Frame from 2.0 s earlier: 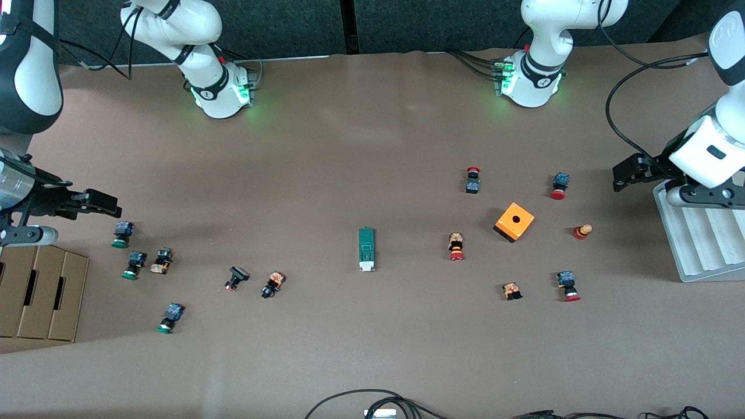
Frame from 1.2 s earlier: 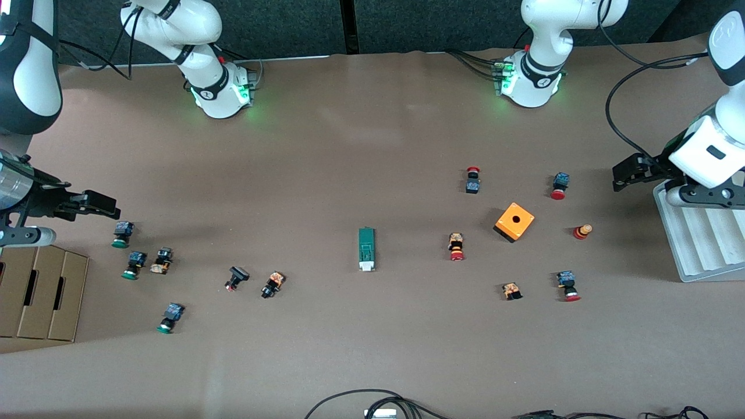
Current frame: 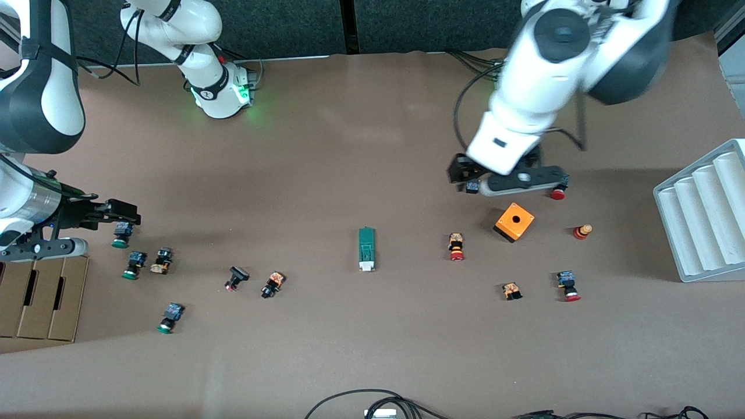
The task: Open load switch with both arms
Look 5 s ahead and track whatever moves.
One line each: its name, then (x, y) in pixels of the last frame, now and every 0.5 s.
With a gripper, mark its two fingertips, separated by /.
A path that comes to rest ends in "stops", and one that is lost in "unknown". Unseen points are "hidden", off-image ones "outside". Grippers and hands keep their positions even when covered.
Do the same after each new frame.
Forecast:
robot's left gripper: (460, 189)/(503, 182) (400, 199)/(438, 188) (361, 210)/(396, 203) (350, 219)/(382, 216) (354, 233)/(384, 230) (349, 235)/(377, 234) (354, 240)/(378, 238) stops
robot's right gripper: (99, 226)/(138, 222) (108, 233)/(148, 227) (104, 237)/(145, 230) (118, 245)/(151, 234) (130, 255)/(162, 243) (159, 260)/(190, 247) (163, 260)/(193, 247) (162, 260)/(193, 247) (160, 260)/(191, 248) (165, 265)/(196, 252) (194, 263)/(223, 250)

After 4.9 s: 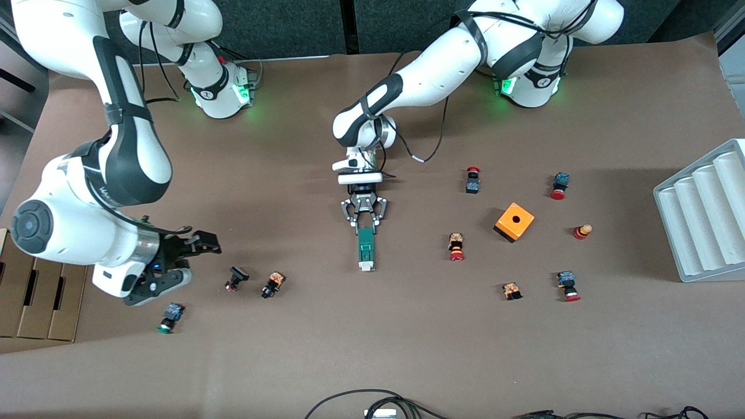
robot's right gripper: (189, 264)/(218, 250) (206, 259)/(235, 240) (249, 266)/(275, 244) (281, 278)/(301, 252) (305, 284)/(320, 256) (339, 284)/(348, 254) (351, 283)/(358, 257) (360, 280)/(365, 257) (362, 279)/(366, 257) stops

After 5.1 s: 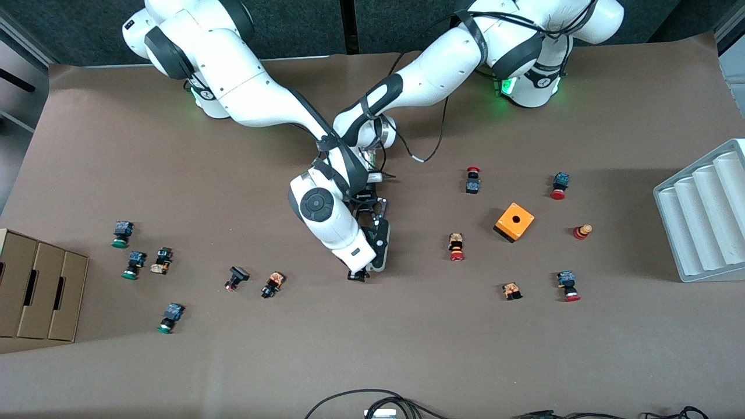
robot's right gripper: (366, 276)/(369, 256) (364, 278)/(367, 258) (365, 277)/(367, 258) (366, 273)/(368, 259) (364, 273)/(367, 261) (364, 272)/(366, 260) (364, 271)/(365, 258) (363, 268)/(365, 256) (362, 265)/(364, 253) stops

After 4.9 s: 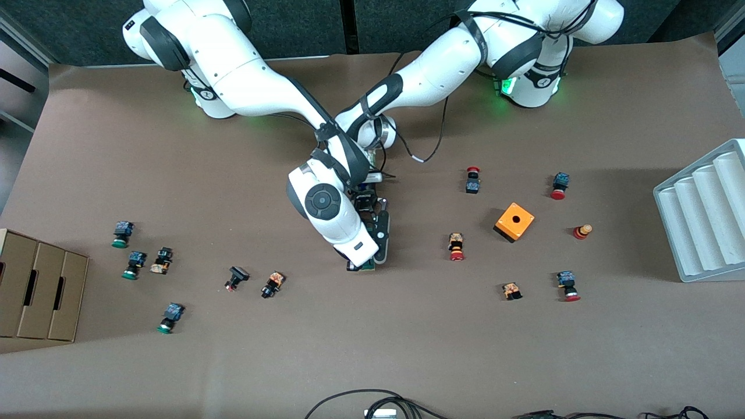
robot's right gripper: (362, 261)/(363, 248) (366, 256)/(368, 244) (366, 256)/(368, 244) (365, 254)/(367, 242) (363, 251)/(364, 238) (362, 247)/(364, 235) (362, 246)/(365, 234) (363, 243)/(365, 231) stops

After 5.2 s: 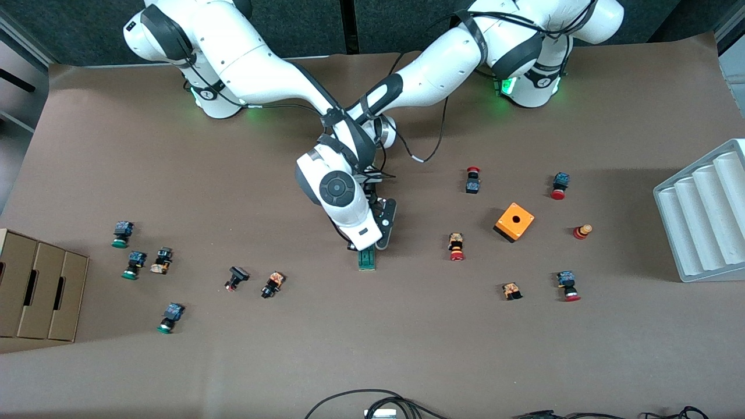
robot's left gripper: (359, 238)/(374, 237) (359, 238)/(374, 237) (359, 238)/(374, 237) (359, 238)/(374, 237) (359, 238)/(374, 237) (350, 237)/(378, 235) (349, 236)/(378, 233) (347, 229)/(375, 225) (351, 218)/(378, 216) (362, 208)/(383, 215) (384, 202)/(408, 219)
robot's right gripper: (362, 239)/(365, 228) (362, 237)/(365, 226) (362, 237)/(365, 226) (363, 237)/(365, 226) (359, 247)/(365, 225) (334, 256)/(347, 224) (316, 253)/(342, 225) (281, 247)/(316, 228) (208, 269)/(247, 257) (128, 282)/(166, 280) (90, 275)/(129, 277)

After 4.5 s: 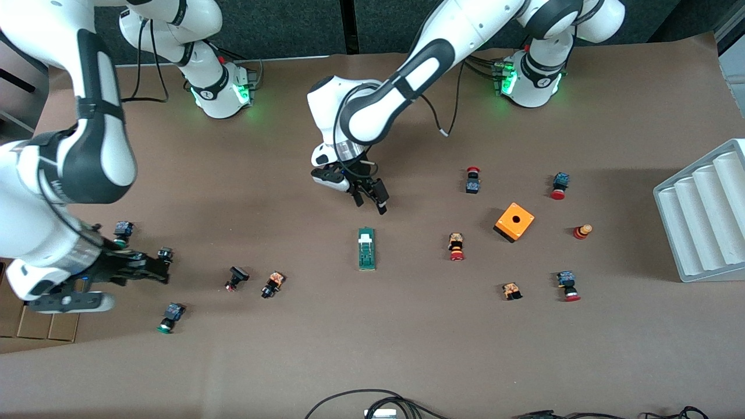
robot's left gripper: (362, 208)/(383, 215) (385, 202)/(408, 219) (444, 193)/(479, 215) (526, 201)/(573, 217) (613, 214)/(665, 221) (639, 211)/(690, 215) (631, 187)/(681, 191) (629, 188)/(678, 192) (625, 184)/(674, 186) stops
robot's right gripper: (127, 282)/(166, 280) (90, 275)/(129, 277) (74, 257)/(114, 259) (77, 255)/(116, 258) (78, 250)/(117, 254) (72, 238)/(110, 244) (82, 231)/(122, 234) (81, 231)/(121, 232) (80, 231)/(120, 231) (69, 229)/(112, 229) (64, 224)/(107, 224)

